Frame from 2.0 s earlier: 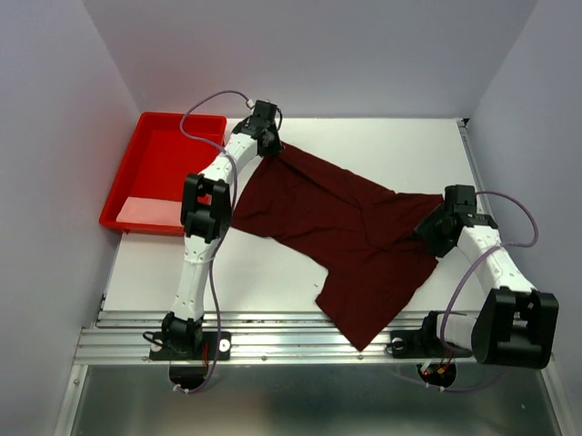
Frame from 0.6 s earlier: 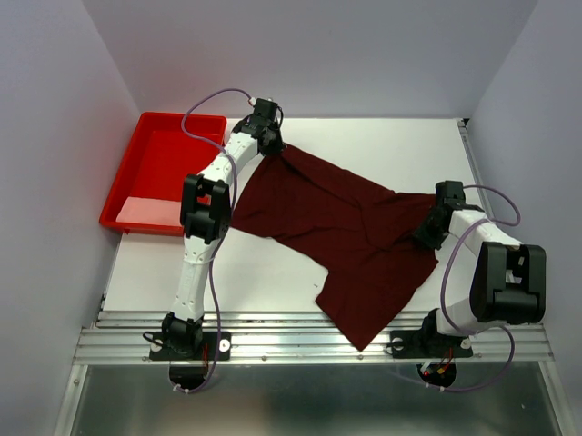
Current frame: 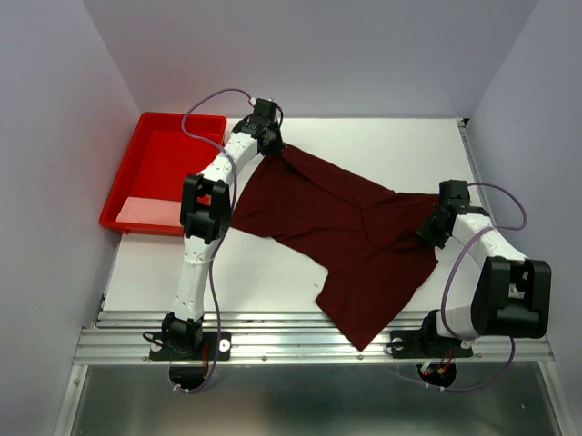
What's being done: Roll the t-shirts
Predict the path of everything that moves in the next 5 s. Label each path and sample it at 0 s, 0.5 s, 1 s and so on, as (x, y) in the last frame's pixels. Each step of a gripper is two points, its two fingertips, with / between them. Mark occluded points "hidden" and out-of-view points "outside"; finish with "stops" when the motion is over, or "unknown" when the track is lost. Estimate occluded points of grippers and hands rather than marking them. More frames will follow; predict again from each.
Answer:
dark red t-shirt: (344, 233) (344, 233) (343, 233) (342, 233) (341, 234) (341, 235) (340, 236) (340, 237) (342, 238) (347, 232) (353, 220)
robot's left gripper: (280, 152)/(280, 152) (280, 149)/(280, 149) (278, 150)/(278, 150) (272, 147)/(272, 147) (270, 152)/(270, 152) (266, 161)/(266, 161) (261, 172)/(261, 172) (255, 179)/(265, 177) (280, 158)/(289, 156) (279, 173)/(286, 172) (279, 168)/(287, 166)
robot's right gripper: (420, 240)/(420, 240) (433, 218)/(433, 218) (447, 208)/(447, 208) (444, 216)/(444, 216) (434, 233)/(434, 233) (434, 237)/(434, 237) (434, 239)/(434, 239) (422, 241)/(441, 256) (419, 235)/(426, 240) (427, 222)/(432, 226) (434, 198)/(445, 207)

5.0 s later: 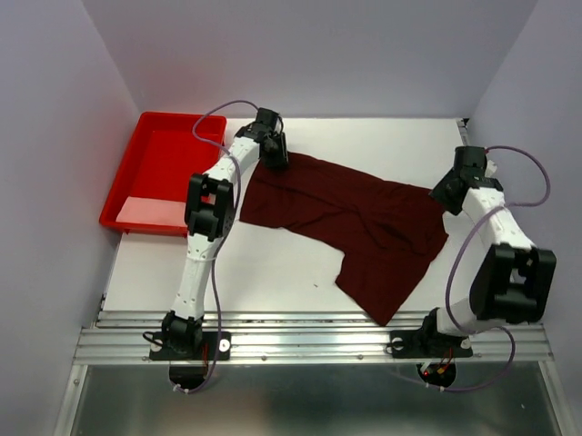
robot's left gripper: (279, 168)/(287, 166) (268, 147)/(277, 145) (266, 153)/(275, 151) (266, 153)/(275, 151) (266, 153)/(275, 151) (266, 153)/(275, 152) (268, 157)/(277, 155) (284, 175)/(293, 174) (284, 170)/(292, 169) (279, 173)/(287, 171) (277, 169)/(285, 168)
robot's right gripper: (434, 198)/(445, 207) (374, 233)/(387, 236) (374, 244)/(384, 245) (381, 242)/(381, 242) (379, 239)/(379, 239) (364, 240)/(368, 240) (388, 225)/(398, 228) (420, 222)/(426, 226) (427, 208)/(434, 213) (425, 227)/(433, 235) (410, 251)/(417, 256)

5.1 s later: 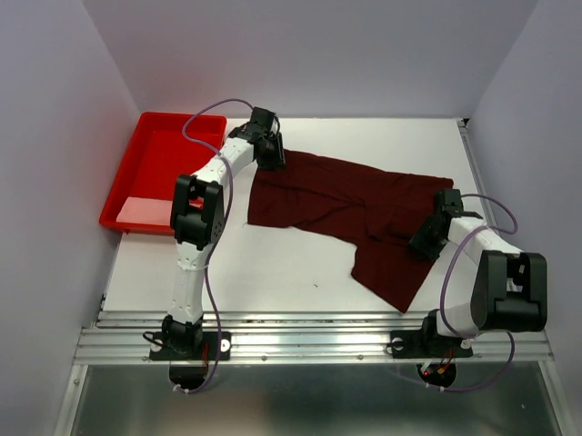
dark red t-shirt: (358, 211) (358, 211) (358, 211) (358, 211) (358, 211) (358, 211) (358, 211) (360, 210) (362, 207) (363, 200) (364, 197)
robot's right gripper: (410, 250)/(417, 256) (413, 241)/(420, 246) (412, 240)/(419, 244) (410, 237)/(419, 244) (414, 242)/(414, 242) (413, 238)/(413, 238) (407, 244)/(414, 249) (418, 212)/(422, 215) (429, 200)/(433, 203) (431, 196)/(435, 199) (431, 189)/(438, 195)

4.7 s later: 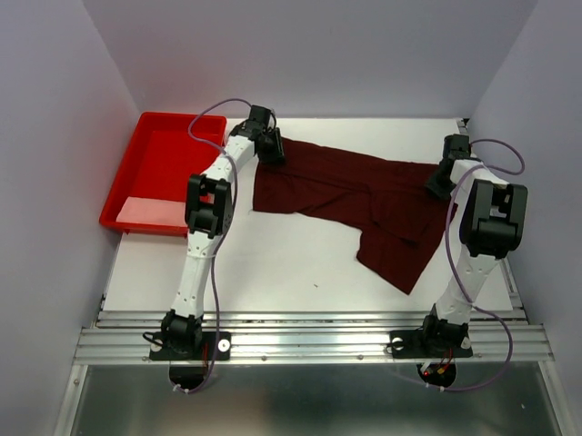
robot's left gripper: (276, 163)/(284, 161) (263, 162)/(272, 160) (243, 212)/(260, 206) (251, 207)/(262, 204) (257, 204)/(257, 204) (257, 202)/(257, 202) (257, 194)/(257, 194) (250, 198)/(250, 198) (246, 206)/(246, 206) (254, 179)/(254, 179) (256, 178)/(256, 178)
robot's right gripper: (431, 193)/(435, 196) (434, 187)/(443, 195) (392, 230)/(403, 239) (396, 255)/(408, 267) (399, 278)/(409, 291) (403, 281)/(408, 288) (413, 272)/(413, 272) (420, 268)/(420, 268) (427, 268)/(427, 268) (429, 238)/(429, 238) (432, 202)/(432, 202)

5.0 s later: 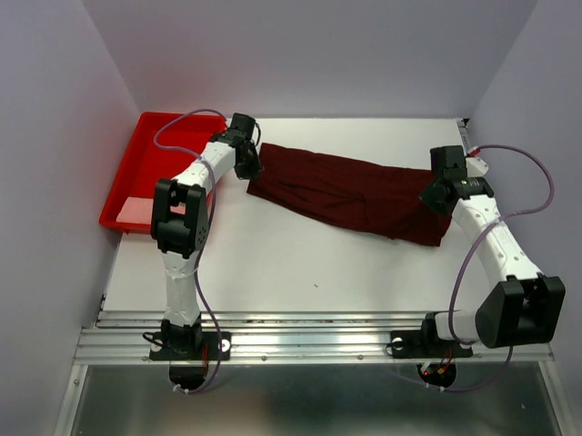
robot's left gripper: (256, 178)/(256, 178) (252, 183)/(252, 183) (244, 207)/(244, 207) (242, 211)/(242, 211) (243, 196)/(243, 196) (244, 191)/(244, 191) (250, 181)/(250, 181) (250, 175)/(250, 175) (247, 166)/(259, 162) (254, 161)/(267, 158) (253, 162)/(266, 159)
robot's right gripper: (432, 202)/(432, 202) (432, 194)/(432, 194) (438, 231)/(438, 231) (439, 241)/(439, 241) (440, 242)/(440, 242) (439, 241)/(439, 241) (434, 201)/(434, 201) (430, 180)/(437, 184) (407, 192)/(420, 202) (386, 207)/(395, 215) (388, 208)/(388, 208)

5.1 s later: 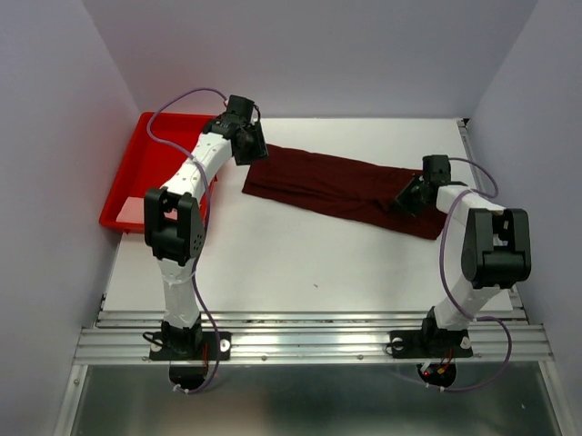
robot's left gripper: (253, 163)/(266, 159) (254, 171)/(267, 168) (254, 178)/(266, 175) (252, 190)/(264, 187) (257, 182)/(266, 179) (257, 178)/(270, 174) (261, 177)/(274, 175) (277, 180)/(284, 179) (277, 170)/(283, 170) (269, 180)/(276, 179) (277, 182)/(284, 181)
robot's right gripper: (389, 205)/(389, 205) (384, 171)/(387, 175) (395, 178)/(399, 182) (397, 199)/(402, 203) stops

